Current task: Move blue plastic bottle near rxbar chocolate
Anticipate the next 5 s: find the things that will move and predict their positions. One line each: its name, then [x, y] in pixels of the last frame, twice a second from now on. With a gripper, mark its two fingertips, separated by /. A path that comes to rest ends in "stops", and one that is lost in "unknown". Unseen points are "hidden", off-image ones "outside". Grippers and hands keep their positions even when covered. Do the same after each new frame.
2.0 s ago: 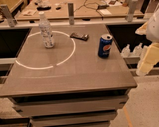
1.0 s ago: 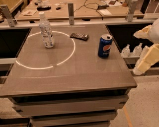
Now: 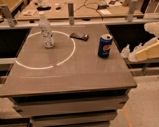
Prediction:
robot gripper: [130, 58]/[145, 27] [126, 57]/[141, 28] [123, 56]/[138, 28] [94, 49]/[117, 25] [66, 42]/[96, 22] [49, 46]/[79, 26] [50, 51]/[74, 30] [59, 54]/[85, 30] [65, 54]/[89, 32] [68, 52]/[91, 32] [69, 46]/[92, 30]

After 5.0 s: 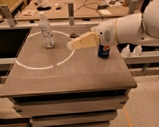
robot gripper: [69, 46]/[92, 30] [67, 39]/[86, 18] [62, 33]/[78, 9] [55, 35]/[69, 8] [48, 40]/[61, 11] [43, 42]/[53, 15] [45, 42]/[55, 15] [45, 39]/[54, 13] [46, 32]/[57, 7] [46, 25]/[58, 4] [42, 23]/[53, 4]

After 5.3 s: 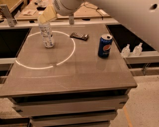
clear plastic water bottle: [46, 31] [46, 31] [46, 31] [46, 31] [46, 31] [46, 31] [46, 31] [46, 32] [45, 33] [46, 32] [52, 28]
robot gripper: [39, 22]/[49, 4] [37, 20]/[48, 4] [28, 16]/[46, 3] [24, 17]/[56, 5] [24, 19]/[58, 8] [26, 21]/[58, 12] [29, 25]/[60, 16] [32, 27]/[56, 20] [36, 30]/[53, 24] [40, 30]/[52, 26] [46, 27]/[57, 23]

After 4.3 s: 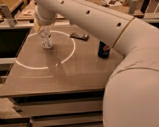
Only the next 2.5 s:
clear plastic water bottle: [45, 33] [50, 29] [58, 25] [65, 26] [67, 26] [67, 27]
robot gripper: [38, 31]/[51, 27] [44, 28]/[56, 24] [51, 24]/[63, 20] [59, 25]/[70, 22] [61, 25]/[73, 22] [60, 26]/[72, 22]

